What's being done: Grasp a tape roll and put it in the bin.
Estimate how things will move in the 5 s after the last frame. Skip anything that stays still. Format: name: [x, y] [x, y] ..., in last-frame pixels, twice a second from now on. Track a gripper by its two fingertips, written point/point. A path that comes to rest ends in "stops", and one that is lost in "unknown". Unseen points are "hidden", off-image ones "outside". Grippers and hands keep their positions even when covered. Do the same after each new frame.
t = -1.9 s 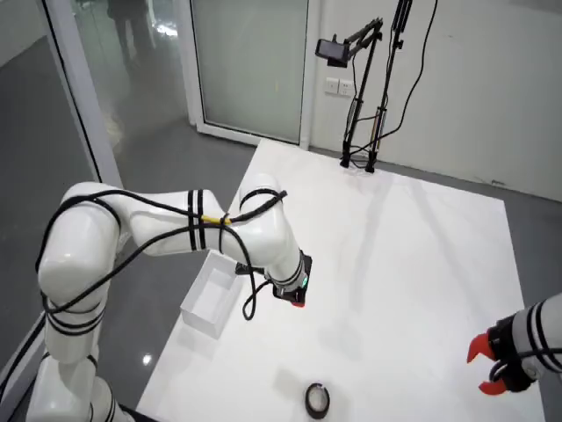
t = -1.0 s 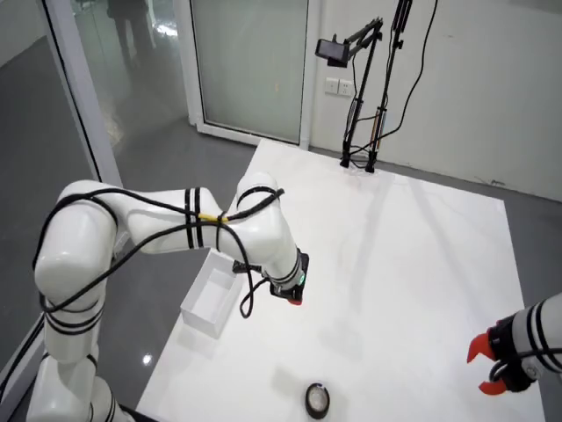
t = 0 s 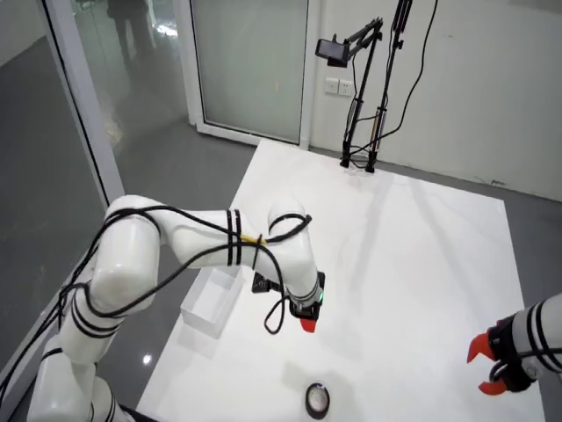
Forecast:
black tape roll: [317, 401] [317, 401] [317, 401] [317, 401] [317, 401] [318, 401] [317, 389] [317, 375] [313, 348] [283, 297] [238, 266]
gripper: [314, 305]/[309, 330] [317, 335]/[314, 361] [315, 360]/[315, 386] [316, 374]/[315, 403] [318, 376]/[317, 405] [321, 374]/[321, 403] [322, 384]/[322, 385] [320, 379]/[320, 380] [315, 337]/[315, 338] [284, 286]/[284, 287] [239, 253]/[239, 254]

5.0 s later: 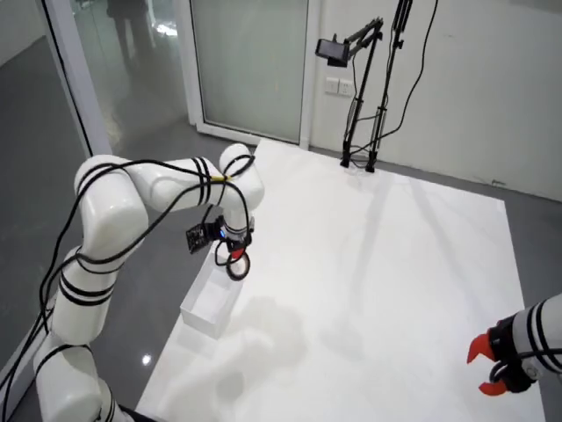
black tape roll: [238, 266] [215, 267] [210, 279] [211, 283] [211, 283] [211, 282] [210, 284] [210, 284] [210, 286] hidden hidden
gripper: [239, 253]/[239, 254] [213, 251]/[213, 251] [211, 267]/[212, 267] [213, 273]/[213, 274] [216, 270]/[219, 282] [223, 281]/[224, 282] [230, 270]/[231, 270] [246, 270]/[247, 271] [271, 292]/[271, 299] [296, 328]/[296, 328] [308, 348]/[307, 348]

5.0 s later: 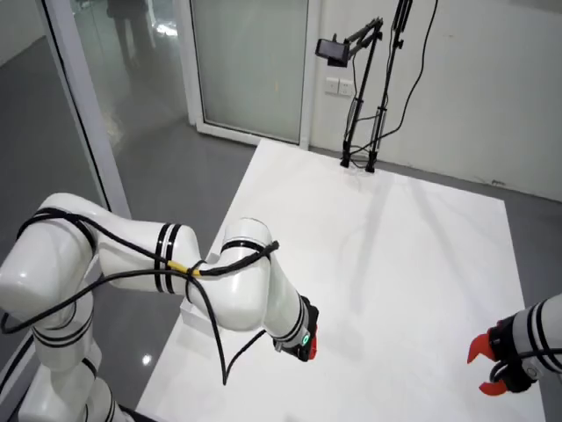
gripper: [308, 348]/[307, 348] [301, 349]/[301, 349] [295, 320]/[295, 321] [288, 289]/[287, 289] [290, 298]/[290, 298] [292, 308]/[292, 309] [288, 292]/[288, 293] [288, 291]/[288, 291] [291, 304]/[291, 304] [290, 298]/[290, 299] [288, 291]/[288, 292]

